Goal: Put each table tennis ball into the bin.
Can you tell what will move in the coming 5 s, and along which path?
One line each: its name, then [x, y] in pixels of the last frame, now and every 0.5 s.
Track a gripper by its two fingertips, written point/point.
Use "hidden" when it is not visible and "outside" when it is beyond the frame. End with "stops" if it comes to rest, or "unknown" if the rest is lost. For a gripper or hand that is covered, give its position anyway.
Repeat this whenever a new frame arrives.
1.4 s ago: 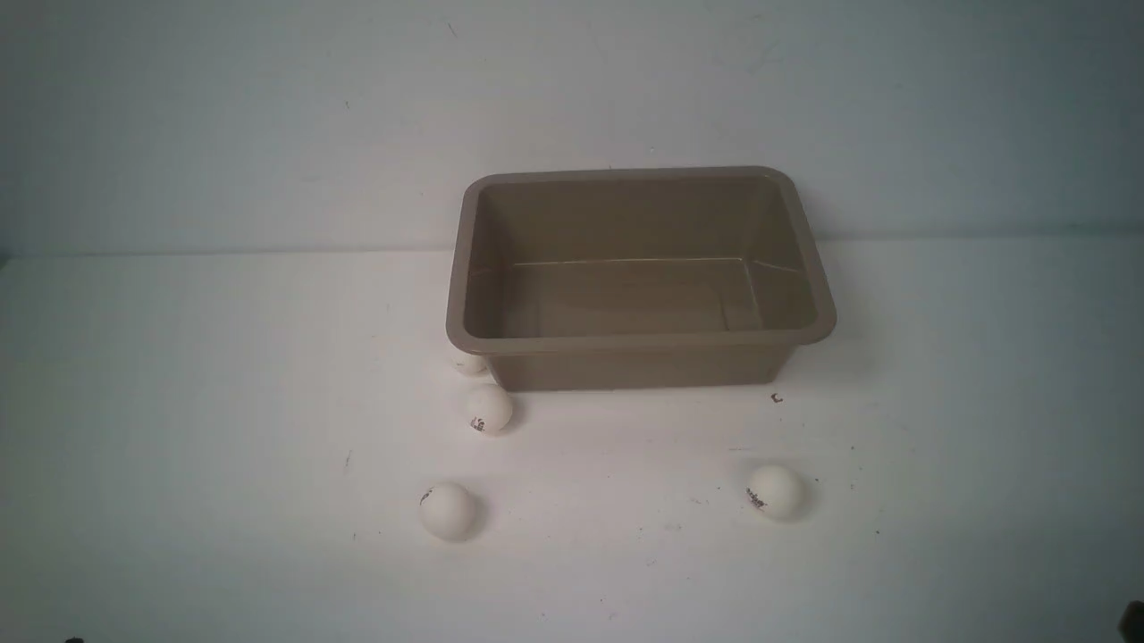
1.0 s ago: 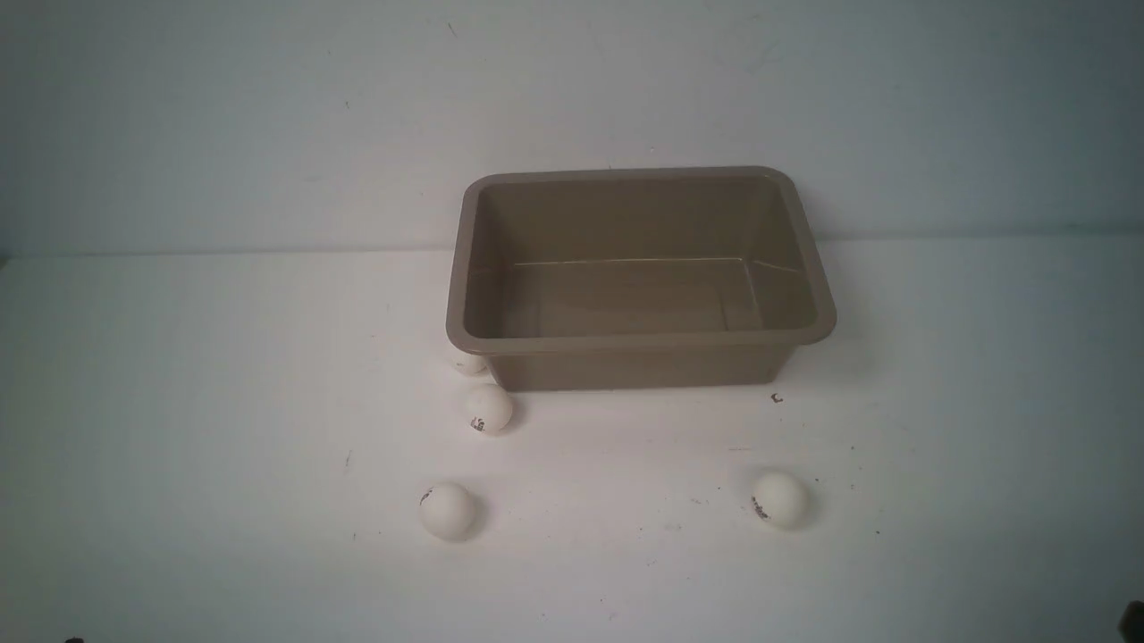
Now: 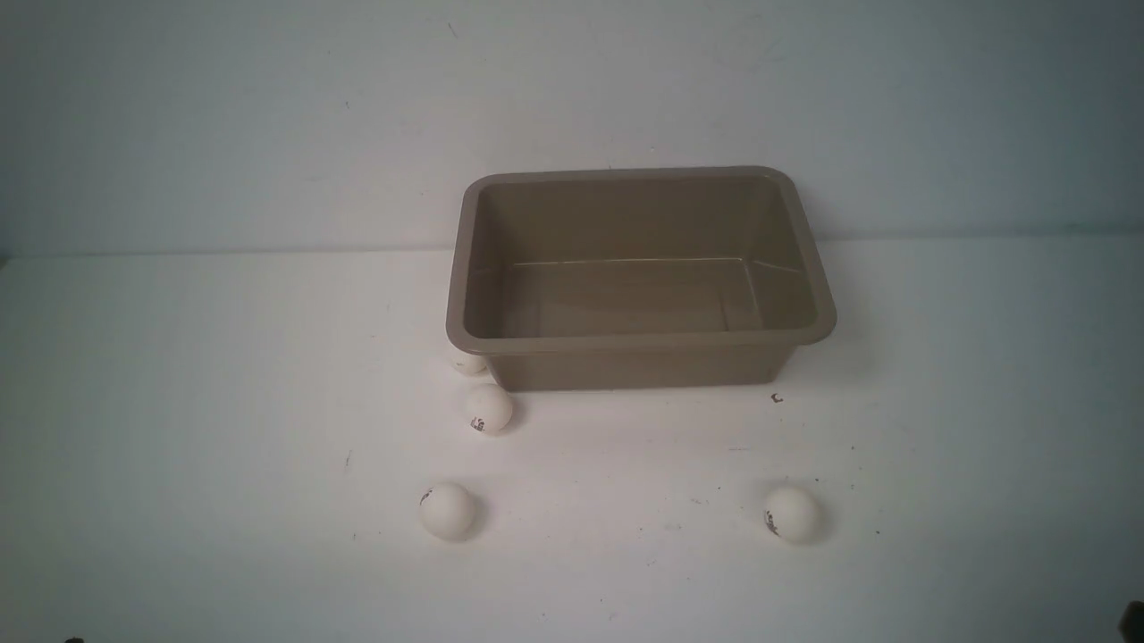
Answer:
robot's left gripper: outside outside outside outside outside outside outside outside outside/[74, 597] stops

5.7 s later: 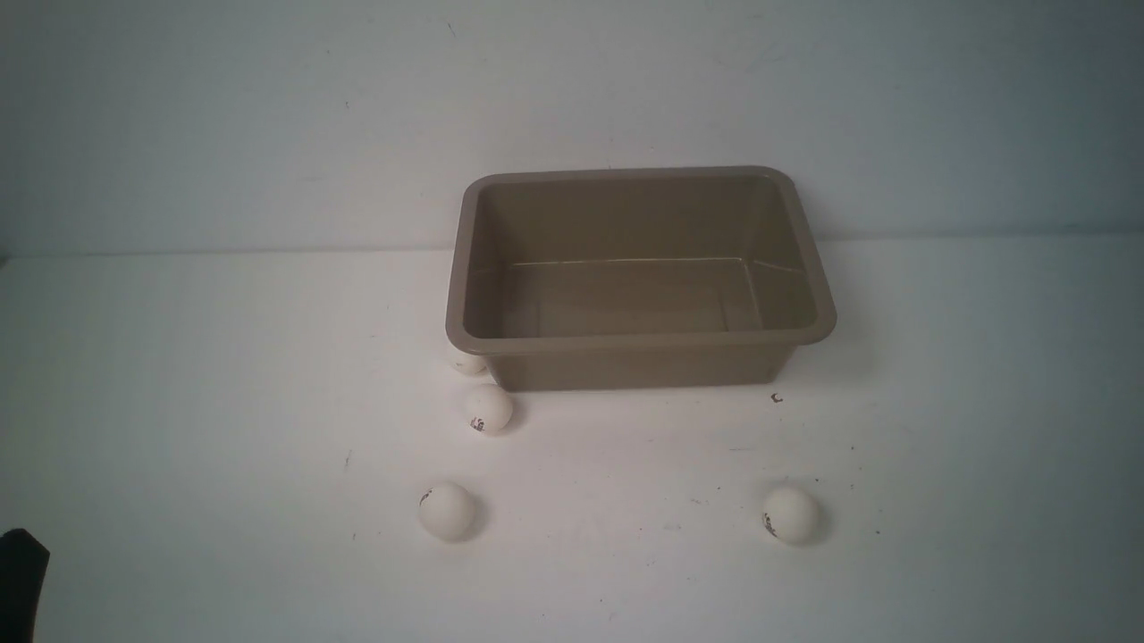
robot's left gripper: outside/[30, 549] outside/[13, 537] outside outside outside outside outside outside/[17, 493] [14, 407]/[111, 460] [21, 373]/[118, 429] [22, 375]/[118, 431]
robot's right gripper: outside outside outside outside outside outside [1107, 585]/outside [1019, 491]/[1091, 427] [936, 449]/[991, 393] [889, 485]/[939, 445] [807, 511]/[858, 469]

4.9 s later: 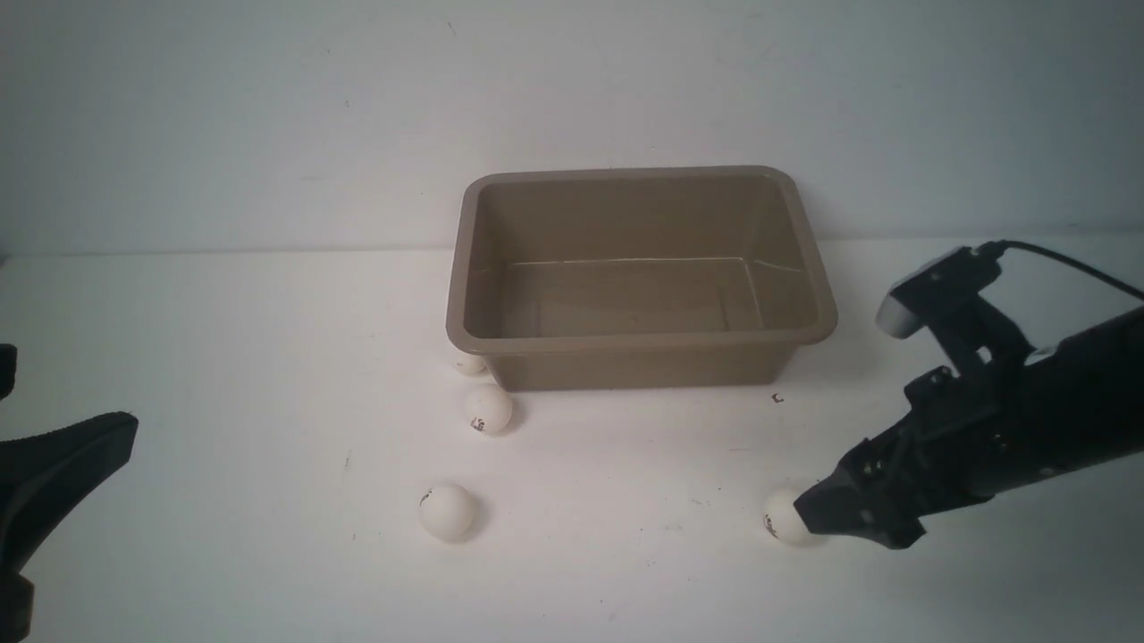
white table tennis ball: [790, 514] [790, 514] [790, 514] [790, 514] [790, 514] hidden hidden [708, 184] hidden [674, 313] [659, 310]
robot's left gripper: [21, 372]/[118, 429] [27, 385]/[122, 443] [28, 386]/[122, 443] [28, 386]/[122, 444] [28, 386]/[122, 444] [28, 386]/[122, 444] [28, 386]/[122, 444] [28, 386]/[122, 444] [37, 408]/[128, 467] [53, 431]/[141, 491] [231, 443]/[287, 489]
robot's right gripper: [811, 511]/[860, 468] [780, 485]/[826, 451] [776, 519]/[816, 487] [770, 522]/[810, 481] [774, 531]/[815, 490] [763, 544]/[798, 509] [761, 486]/[788, 457] [741, 222]/[777, 195] [660, 234]/[689, 212] [655, 251]/[697, 219] [663, 22]/outside

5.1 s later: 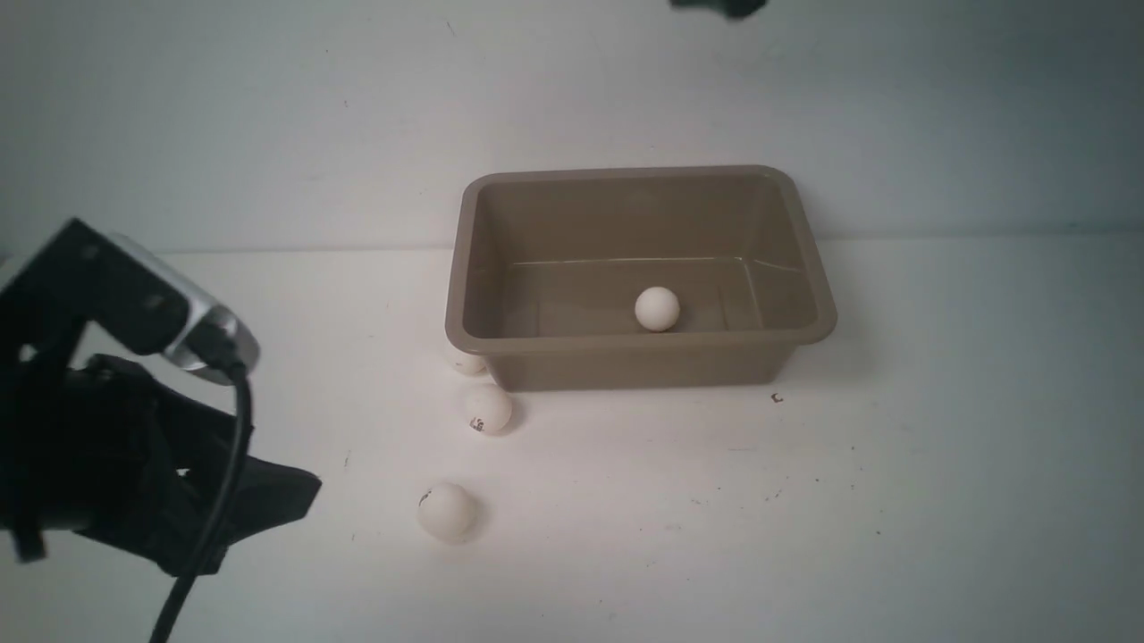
white table tennis ball: [656, 309] [646, 298] [639, 287] stops
white table tennis ball: [447, 511] hidden hidden hidden [506, 357] [537, 187] [576, 300] [577, 303] [587, 308] [606, 317] [624, 326]
robot's left gripper: [248, 446]/[300, 492] [409, 460]/[451, 503] [436, 493]/[476, 526] [439, 503]/[470, 525] [484, 350]/[515, 378] [520, 164]/[552, 187] [560, 249]/[591, 271] [453, 49]/[497, 79] [250, 6]/[308, 47] [374, 272]/[419, 299] [399, 410]/[441, 440]

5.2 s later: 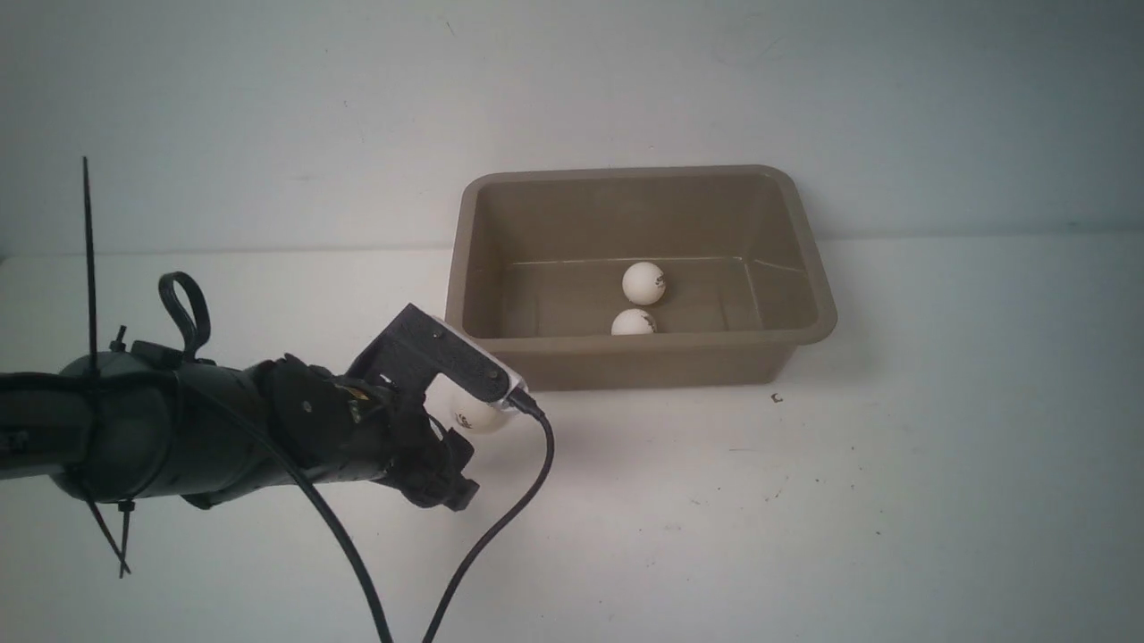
white table tennis ball: [479, 407] [478, 406] [477, 405] [481, 397] [481, 393] [498, 304] [520, 193] hidden [576, 296] [592, 291] [611, 289]
robot's left gripper: [414, 422]/[464, 460] [424, 399]/[478, 431] [443, 395]/[500, 419] [466, 414]/[520, 436] [474, 420]/[510, 436] [425, 330]/[469, 352] [506, 202]/[545, 226] [548, 237]/[587, 266] [450, 209]/[501, 239] [282, 157]/[339, 188] [299, 244]/[327, 299]

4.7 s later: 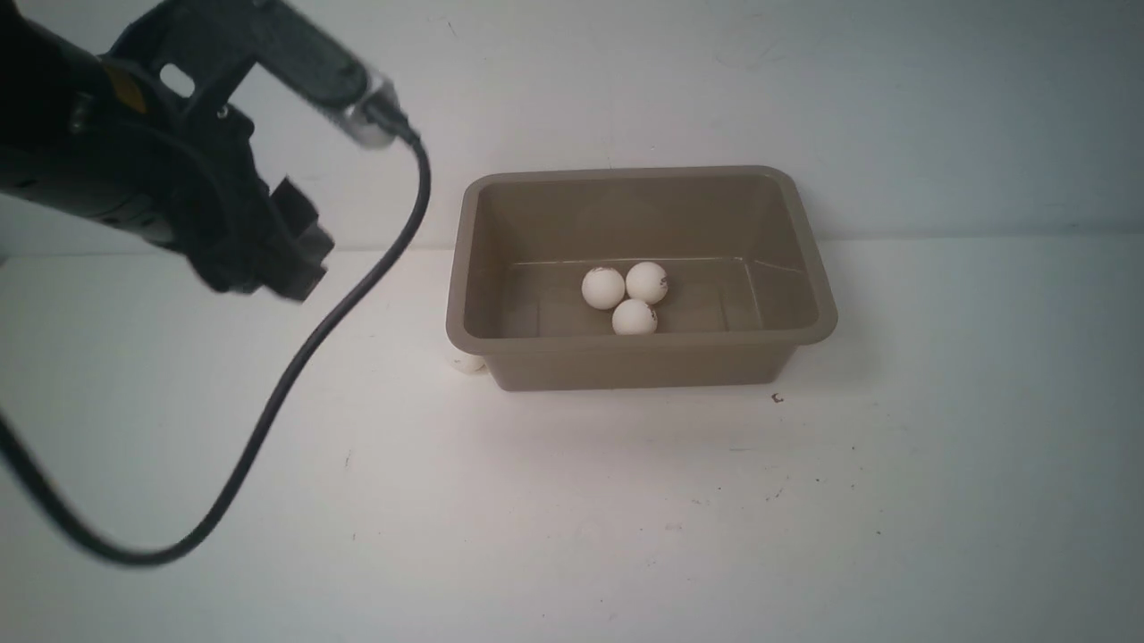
white table tennis ball: [647, 282] [658, 280] [659, 281] [661, 282] [661, 282] [664, 282] [665, 282] [666, 282] [672, 280] stops
white table tennis ball: [633, 321] [633, 321] [633, 321] [633, 321] [633, 321] [639, 321] [644, 323] [647, 323] [652, 323] stops
white table tennis ball: [602, 288] [617, 289] [617, 289] [617, 289] [617, 289] [622, 292] [624, 293] [625, 293] [633, 295] stops
brown plastic bin: [640, 277] [640, 277] [640, 277] [640, 277] [640, 277] [647, 278] [649, 279] [653, 279] [663, 280] stops
robot's left gripper: [266, 203]/[317, 245] [325, 281]/[351, 326] [388, 275]/[411, 308] [435, 337]/[450, 373] [431, 303]/[454, 333] [458, 320]/[480, 349] [456, 321]/[479, 350] [454, 311]/[476, 338] [466, 327]/[477, 340] [482, 331]/[483, 332] [482, 317]/[501, 343]

